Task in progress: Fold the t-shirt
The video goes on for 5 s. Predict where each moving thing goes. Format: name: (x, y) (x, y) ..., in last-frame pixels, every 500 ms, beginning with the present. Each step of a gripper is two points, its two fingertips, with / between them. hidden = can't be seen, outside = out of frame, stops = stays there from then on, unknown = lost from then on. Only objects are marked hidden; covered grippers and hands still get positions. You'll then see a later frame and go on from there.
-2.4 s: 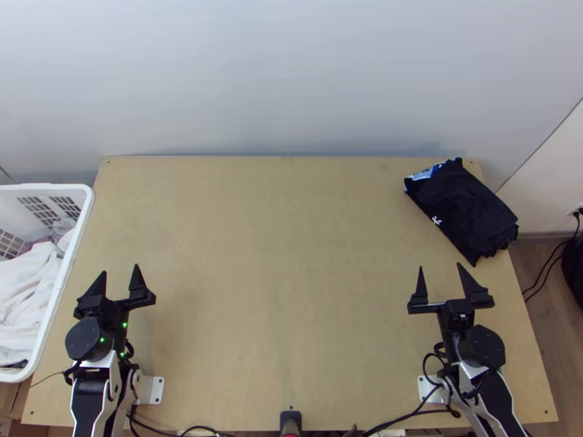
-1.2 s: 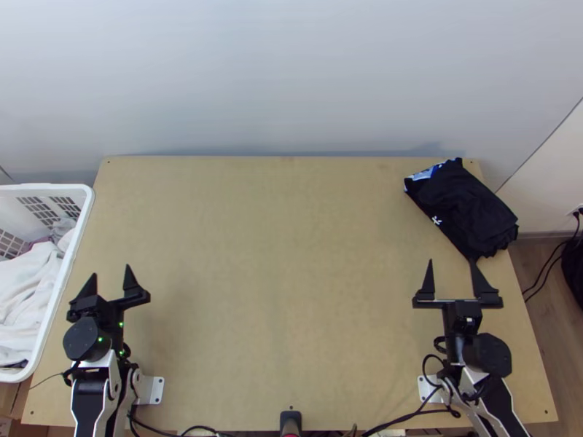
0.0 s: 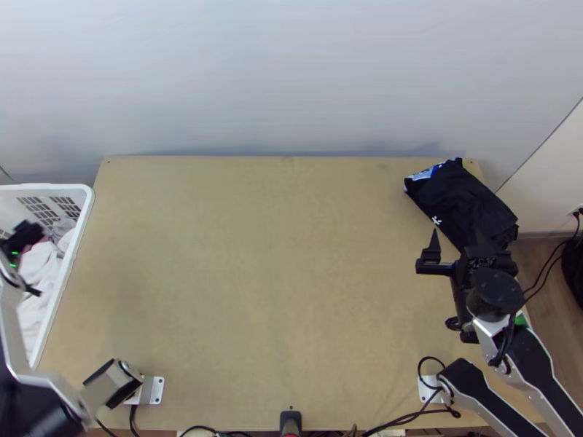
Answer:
white t-shirt: (22, 300) (22, 300) (22, 300) (22, 300) (22, 300) (22, 300) (22, 300) (22, 300) (20, 296) (20, 255) (146, 232)
robot's left gripper: outside/(23, 229) outside outside outside outside outside outside outside outside outside (162, 157)/(162, 157)
robot's right gripper: (433, 227)/(479, 228) (439, 229)/(485, 232) (438, 233)/(484, 236) (437, 235)/(482, 237) (437, 235)/(481, 237) (438, 239)/(482, 242) (436, 240)/(480, 241) (435, 241)/(478, 243) (436, 240)/(480, 242) (448, 229)/(494, 233) (466, 223)/(515, 230)

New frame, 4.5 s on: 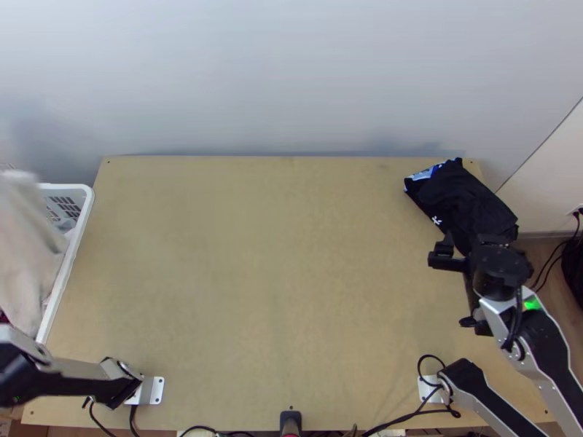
white t-shirt: (20, 255) (146, 232) (221, 248) (259, 263) (259, 263) (259, 263) (259, 263) (259, 263) (262, 259) (284, 261) (301, 264)
robot's left gripper: outside (162, 157)/(162, 157) (318, 237)/(318, 237) (321, 216)/(354, 233) (212, 193)/(247, 196) (137, 219)/(171, 211) (126, 235)/(158, 224) (128, 237)/(160, 226) (139, 235)/(170, 226) (166, 227)/(196, 221) (220, 208)/(248, 207)
robot's right gripper: (448, 229)/(494, 233) (466, 223)/(515, 230) (483, 224)/(531, 237) (477, 223)/(524, 236) (386, 226)/(428, 218) (274, 248)/(306, 227) (215, 292)/(240, 265) (222, 288)/(231, 279) (264, 262)/(264, 262) (361, 269)/(361, 269) (388, 276)/(388, 276)

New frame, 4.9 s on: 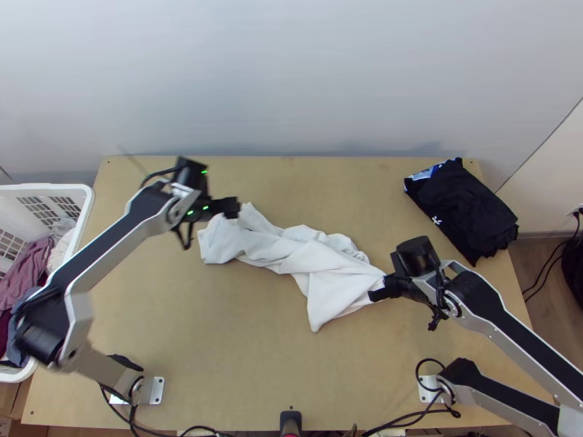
white t-shirt: (300, 264) (304, 265) (304, 262) (304, 247) (303, 245) (302, 246) (302, 246) (291, 226) (290, 179) (295, 194) (298, 242)
robot's left gripper: (209, 211)/(238, 209) (238, 217)/(264, 218) (250, 219)/(250, 219) (238, 189)/(238, 189) (234, 195)/(234, 195) (234, 197)/(234, 197) (231, 196)/(231, 196) (210, 171)/(210, 171) (129, 98)/(129, 98) (65, 84)/(65, 84) (133, 133)/(133, 133)
robot's right gripper: (387, 277)/(387, 277) (391, 269)/(391, 269) (394, 261)/(394, 261) (408, 228)/(414, 229) (378, 241)/(407, 243) (348, 292)/(376, 283) (353, 283)/(358, 282) (393, 222)/(394, 221) (470, 144)/(472, 144) (541, 140)/(544, 140) (484, 219)/(486, 219)

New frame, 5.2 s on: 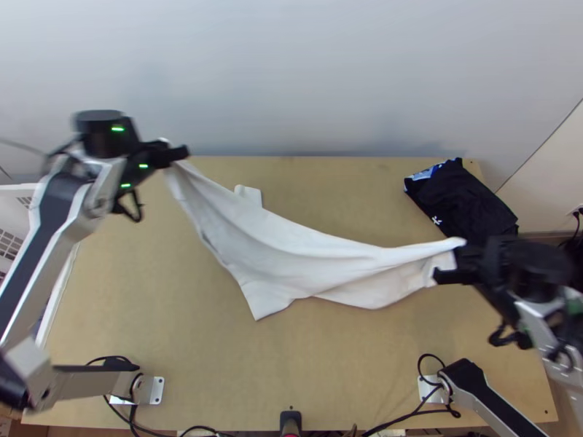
white t-shirt: (300, 258) (302, 258) (302, 256) (302, 255) (302, 255) (302, 255) (302, 254) (312, 236) (302, 183) (285, 159) (296, 237)
robot's left gripper: (167, 144)/(167, 144) (205, 164)/(231, 160) (222, 205)/(252, 204) (231, 264)/(261, 267) (236, 285)/(265, 290) (243, 285)/(272, 290) (261, 281)/(264, 282) (236, 215)/(236, 215) (136, 96)/(136, 96) (8, 47)/(8, 47) outside
robot's right gripper: (453, 241)/(454, 241) (435, 253)/(436, 253) (436, 245)/(438, 245) (436, 244)/(437, 245) (436, 243)/(437, 243) (436, 243)/(438, 243) (437, 242)/(438, 243) (458, 217)/(459, 217) (510, 148)/(512, 148) outside outside

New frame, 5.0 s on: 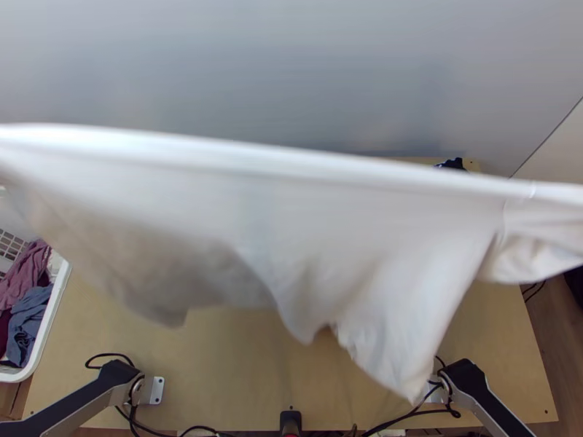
white t-shirt: (296, 237) (313, 278) (293, 279) (288, 256) (280, 235) (280, 240) (284, 253) (285, 259) stops
robot's left gripper: outside (105, 205)/(105, 205) (172, 181)/(172, 181) (174, 160)/(174, 160) (172, 151)/(172, 151) (173, 157)/(173, 157) (173, 193)/(173, 193) (176, 227)/(176, 227) (176, 246)/(179, 246) (162, 259)/(186, 253) (169, 305)/(194, 304)
robot's right gripper: outside (548, 190)/(551, 190) (414, 156)/(415, 156) (386, 132)/(387, 132) (377, 133)/(378, 133) (374, 150)/(375, 150) (371, 193)/(372, 193) (372, 238)/(373, 238) (373, 256)/(374, 257) (367, 240)/(397, 248) (372, 251)/(404, 258)

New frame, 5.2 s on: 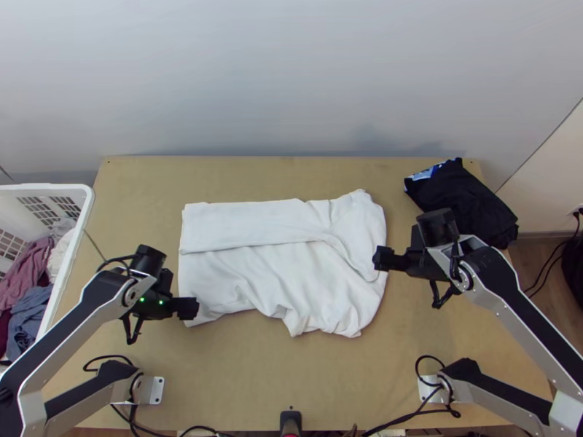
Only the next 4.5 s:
white t-shirt: (285, 261) (288, 259) (291, 255) (289, 248) (286, 242) (283, 237) (283, 237) (283, 237) (284, 239) (285, 250)
robot's left gripper: (171, 316)/(197, 315) (189, 313)/(190, 313) (181, 268)/(181, 268) (175, 250)/(175, 250) (177, 245)/(177, 245) (179, 246)/(179, 246) (179, 248)/(179, 248) (180, 250)/(180, 250) (178, 250)/(178, 250) (174, 281)/(174, 281)
robot's right gripper: (371, 258)/(404, 263) (360, 289)/(392, 285) (340, 329)/(369, 313) (338, 323)/(346, 317) (347, 247)/(348, 247) (339, 217)/(365, 220) (333, 258)/(361, 260) (321, 267)/(344, 267) (338, 263)/(339, 263) (360, 292)/(362, 292)

